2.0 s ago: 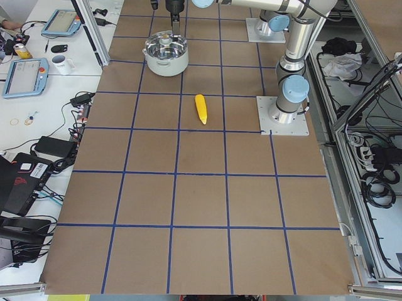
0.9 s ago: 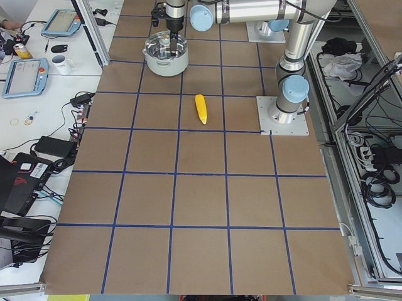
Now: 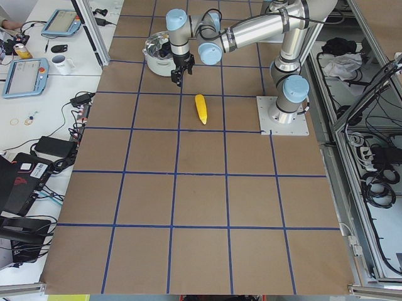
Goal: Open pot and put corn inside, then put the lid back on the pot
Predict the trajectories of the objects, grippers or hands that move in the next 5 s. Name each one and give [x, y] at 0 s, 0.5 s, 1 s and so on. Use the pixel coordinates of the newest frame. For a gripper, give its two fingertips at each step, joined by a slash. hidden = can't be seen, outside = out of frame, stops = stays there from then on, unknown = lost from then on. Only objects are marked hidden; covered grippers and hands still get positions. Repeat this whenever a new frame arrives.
yellow corn cob: [201, 108] [201, 108] [201, 108] [201, 108] [201, 108] [201, 108] [201, 109] [202, 109] [201, 105] [200, 100] [186, 78]
glass pot lid: [166, 45] [166, 45] [166, 45] [166, 44] [165, 42] [164, 40] [164, 31] [174, 3] hidden hidden hidden
robot's left gripper: [180, 87]/[191, 76] [185, 101]/[199, 93] [193, 107]/[207, 100] [193, 109]/[207, 102] [192, 108]/[206, 103] [195, 109]/[209, 103] [195, 107]/[208, 102] [198, 108]/[206, 104] [200, 109]/[205, 106] [195, 98]/[198, 94] [182, 73]/[184, 69]
robot's right gripper: outside [165, 30]/[167, 21] [162, 39]/[164, 30] [163, 42]/[166, 34] [164, 43]/[166, 37] [163, 42]/[165, 37] [162, 28]/[163, 24] outside outside outside outside

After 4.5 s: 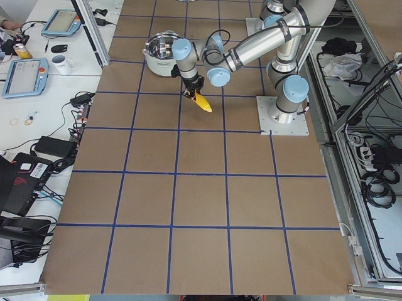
yellow corn cob: [200, 100] [185, 77] [171, 55] [166, 47] [164, 44] [162, 41] [162, 43] [163, 46] [163, 50] [164, 54] [164, 55]
robot's left gripper: [194, 98]/[198, 94] [181, 72]/[184, 68] [164, 52]/[166, 47] [161, 42]/[162, 37] [158, 39]/[158, 34] [158, 44]/[158, 40] [159, 46]/[159, 43] [156, 45]/[156, 41] [155, 44]/[155, 37] [159, 45]/[159, 35] [160, 37]/[162, 24]

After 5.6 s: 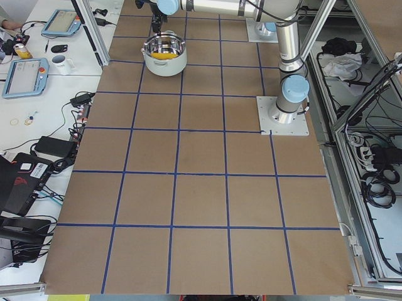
robot's left gripper: [159, 36]/[164, 23] [163, 49]/[171, 36] [162, 56]/[174, 44] [164, 53]/[179, 43] [169, 55]/[177, 42] [174, 57]/[172, 44] [176, 57]/[172, 44] [176, 57]/[172, 44] [176, 55]/[172, 43] [181, 58]/[176, 47] [181, 58]/[177, 46]
robot's right gripper: outside outside [167, 22]/[169, 18] [162, 36]/[164, 31] [161, 39]/[163, 34] [161, 40]/[163, 36] stops

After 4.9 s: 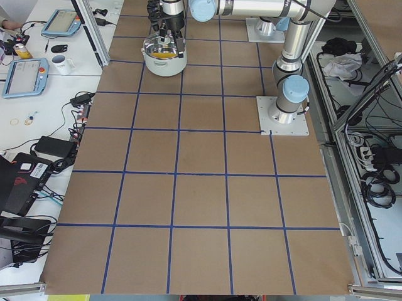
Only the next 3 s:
robot's right gripper: [162, 42]/[164, 38] [163, 42]/[165, 38] [162, 43]/[165, 35] [164, 31]/[168, 23] outside outside outside

